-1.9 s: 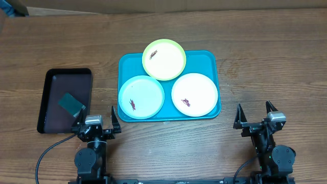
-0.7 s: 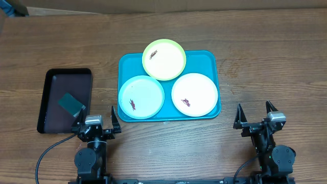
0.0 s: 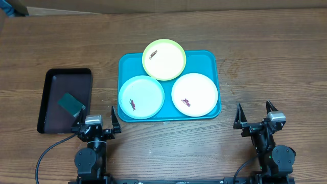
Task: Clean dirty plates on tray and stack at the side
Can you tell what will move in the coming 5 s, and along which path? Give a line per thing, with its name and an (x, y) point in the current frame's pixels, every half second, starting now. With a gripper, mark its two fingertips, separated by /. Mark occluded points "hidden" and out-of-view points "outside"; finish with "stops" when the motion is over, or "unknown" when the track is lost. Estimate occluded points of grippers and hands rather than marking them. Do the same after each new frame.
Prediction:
robot's left gripper: (84, 110)/(111, 107) (110, 101)/(134, 112) (83, 94)/(114, 96) (78, 71)/(108, 68) (55, 87)/(75, 70) (61, 111)/(77, 92) (67, 114)/(78, 101) (66, 116)/(79, 102) (69, 110)/(70, 110) (59, 115)/(75, 98) (64, 108)/(69, 103)

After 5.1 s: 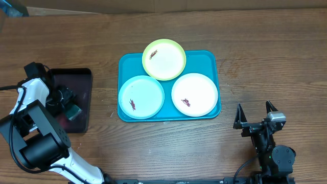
green sponge: (70, 109) (71, 109) (71, 109) (71, 109) (70, 106) (66, 103) (68, 100) (70, 98) (69, 94) (61, 85) (53, 76)
robot's left gripper: (60, 112)/(73, 99) (70, 108)/(70, 108) (67, 118)/(79, 105) (64, 117)/(80, 100) (70, 107)/(70, 107) (55, 91)/(55, 91) (66, 96)/(66, 95) (57, 71)/(58, 70) (62, 86)/(62, 86) (56, 76)/(56, 76) (51, 72)/(51, 72)

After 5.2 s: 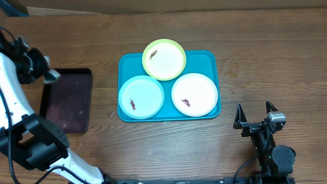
green sponge: (50, 73) (49, 73) (49, 73) (46, 71) (53, 76) (60, 82) (60, 81) (55, 75) (47, 55) (93, 63) (141, 81)
robot's left gripper: (49, 71)/(49, 71) (55, 85)/(55, 85) (67, 94)/(67, 94) (44, 68)/(44, 68) (62, 89)/(62, 89) (46, 59)/(46, 59) (60, 81)/(60, 81) (55, 75)/(55, 75) (41, 53)/(42, 53) (100, 46)/(101, 46) (146, 82)/(146, 82)

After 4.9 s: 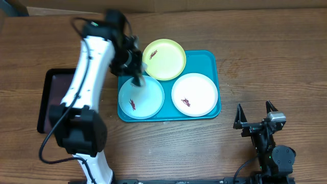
green sponge: (139, 78) (146, 91) (149, 92) (147, 92) (144, 93) (142, 94) (141, 94) (141, 94) (141, 94) (141, 96) (144, 98)
robot's left gripper: (141, 76)/(141, 76) (147, 93)/(147, 93) (149, 88)/(149, 88) (142, 88)/(142, 88) (142, 89)/(142, 89) (141, 90)/(141, 90) (141, 91)/(141, 91) (141, 91)/(141, 91) (141, 91)/(141, 91) (141, 92)/(141, 92) (144, 96)/(144, 96)
robot's right gripper: (239, 104)/(266, 102) (239, 104)/(266, 102) (220, 119)/(239, 102) (221, 112)/(239, 100) (204, 63)/(218, 63) (169, 67)/(187, 66) (159, 77)/(170, 76) (158, 86)/(168, 85) (159, 90)/(167, 89) (162, 91)/(165, 90) (163, 91)/(163, 91)

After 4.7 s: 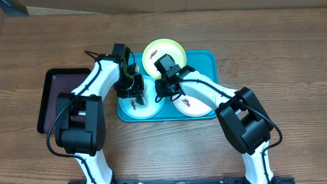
green sponge: (142, 98) (145, 98) (143, 99) (128, 101) (138, 94) (139, 98) (130, 90) (142, 94) (126, 99) (136, 85) (140, 92)
robot's left gripper: (141, 95)/(141, 95) (145, 94)/(146, 94) (140, 97)/(140, 97) (123, 98)/(123, 98) (138, 91)/(138, 90) (137, 93)/(137, 93) (122, 89)/(122, 89) (141, 88)/(141, 88) (122, 96)/(122, 96) (133, 80)/(133, 80) (139, 89)/(139, 89)

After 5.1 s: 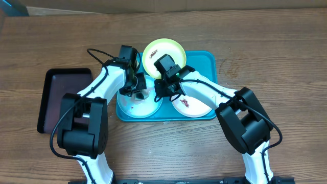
green sponge: (141, 94) (126, 95) (144, 99) (121, 102) (106, 77) (86, 86) (91, 88) (112, 85) (126, 85) (131, 91) (136, 96)
light blue plate: (139, 96) (139, 96) (140, 97) (141, 97) (143, 98) (149, 83) (148, 80) (143, 85) (141, 88) stops
yellow-green plate: (164, 59) (164, 59) (164, 59) (164, 59) (164, 59) (164, 59) (164, 59) (165, 59) (167, 56) (171, 52) (174, 47)
robot's left gripper: (137, 91)/(138, 91) (124, 90)/(124, 90) (142, 96)/(143, 96) (118, 97)/(118, 97) (94, 75)/(94, 75) (70, 82)/(70, 81) (89, 81)/(89, 81) (111, 77)/(111, 77) (129, 85)/(129, 85) (130, 87)/(130, 87) (140, 95)/(140, 95)
robot's right gripper: (163, 91)/(163, 91) (163, 91)/(163, 91) (163, 91)/(163, 91) (163, 91)/(163, 91) (165, 92)/(165, 92) (173, 75)/(173, 75) (169, 72)/(169, 72) (165, 87)/(165, 87) (164, 89)/(164, 89) stops

